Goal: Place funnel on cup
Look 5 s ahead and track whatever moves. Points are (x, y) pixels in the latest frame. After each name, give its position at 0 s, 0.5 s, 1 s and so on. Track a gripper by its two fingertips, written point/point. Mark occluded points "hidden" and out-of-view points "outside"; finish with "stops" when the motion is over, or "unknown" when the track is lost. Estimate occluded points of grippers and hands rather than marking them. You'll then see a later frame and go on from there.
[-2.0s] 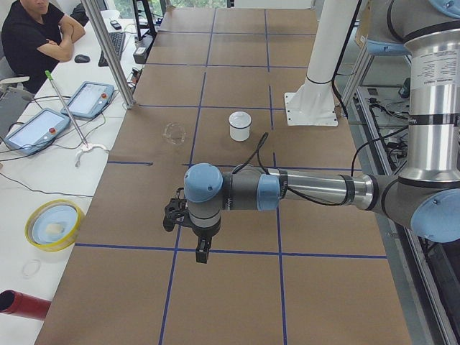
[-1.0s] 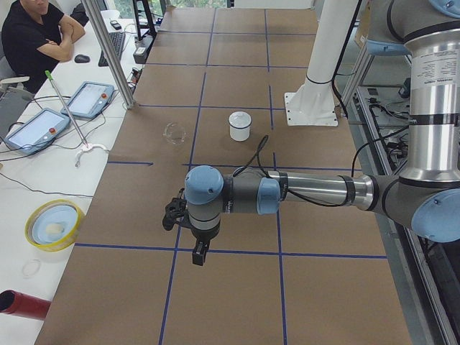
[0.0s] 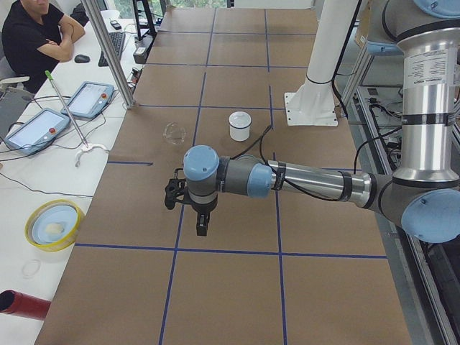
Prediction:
white round lid: (240, 119) (240, 119) (240, 119) (240, 119) (240, 119) (240, 119) (240, 119) (240, 119) (240, 119) (240, 119) (235, 110)
robot's left gripper: (204, 230)/(207, 206) (203, 193)/(204, 171) (204, 149)/(200, 132) (219, 126)/(215, 111) (234, 118)/(230, 107) (239, 119)/(234, 109) (240, 121)/(236, 111) (241, 121)/(237, 112) (241, 120)/(238, 112) (241, 119)/(239, 114) (236, 109)/(234, 104)

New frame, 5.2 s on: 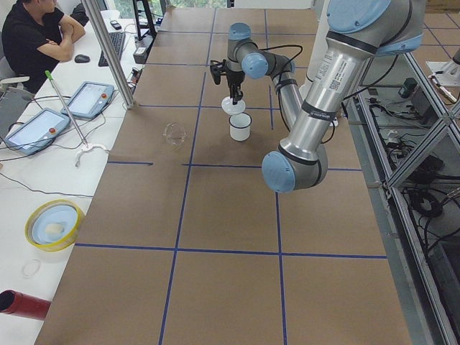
white round lid: (233, 106) (244, 123) (255, 140) (257, 152) (257, 153) (257, 153) (257, 153) (257, 153) (257, 153) (257, 153) hidden
robot's left gripper: (235, 105)/(233, 100) (253, 127)/(251, 122) (260, 143)/(258, 138) (258, 151)/(256, 146) (258, 153)/(253, 143) (246, 149)/(239, 134) (218, 143)/(209, 127) (190, 134)/(179, 118) (178, 132)/(166, 117) (174, 131)/(161, 118) (173, 132)/(161, 120)

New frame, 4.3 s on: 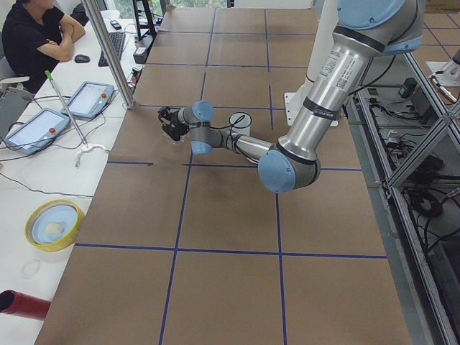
clear glass funnel: (175, 134) (175, 134) (175, 134) (173, 126) (171, 119) (172, 112) (199, 110) (227, 108) (241, 109) (240, 113) (240, 116)
robot's left gripper: (174, 131)/(161, 118) (173, 132)/(160, 119) (173, 134)/(161, 122) (170, 133)/(162, 126) (165, 127)/(165, 127) (163, 103)/(163, 103) (188, 84)/(188, 84) (224, 100)/(223, 100) (231, 104)/(230, 104) (230, 109)/(230, 108) (231, 112)/(231, 112)

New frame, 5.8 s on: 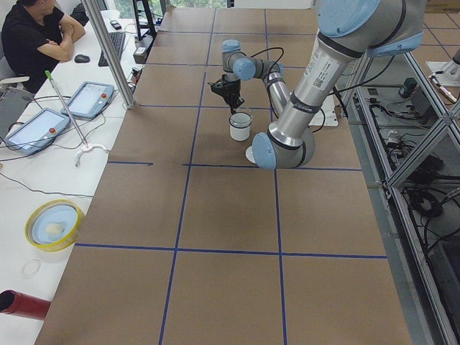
robot's left gripper: (234, 114)/(233, 114) (234, 115)/(233, 115) (234, 115)/(233, 115) (232, 115)/(231, 114) (232, 115)/(231, 114) (234, 116)/(224, 108) (208, 125)/(202, 113) (184, 168)/(184, 152) (172, 234)/(180, 211) (182, 269)/(190, 242) (185, 266)/(192, 239)

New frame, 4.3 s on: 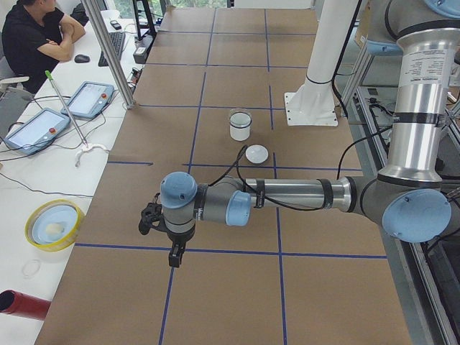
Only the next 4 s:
robot's left gripper: (179, 262)/(187, 236) (185, 269)/(192, 242) (187, 257)/(193, 230) (192, 249)/(197, 221) (203, 252)/(206, 225) (202, 251)/(205, 223) (201, 252)/(206, 225) (202, 253)/(206, 226) (204, 255)/(208, 227)

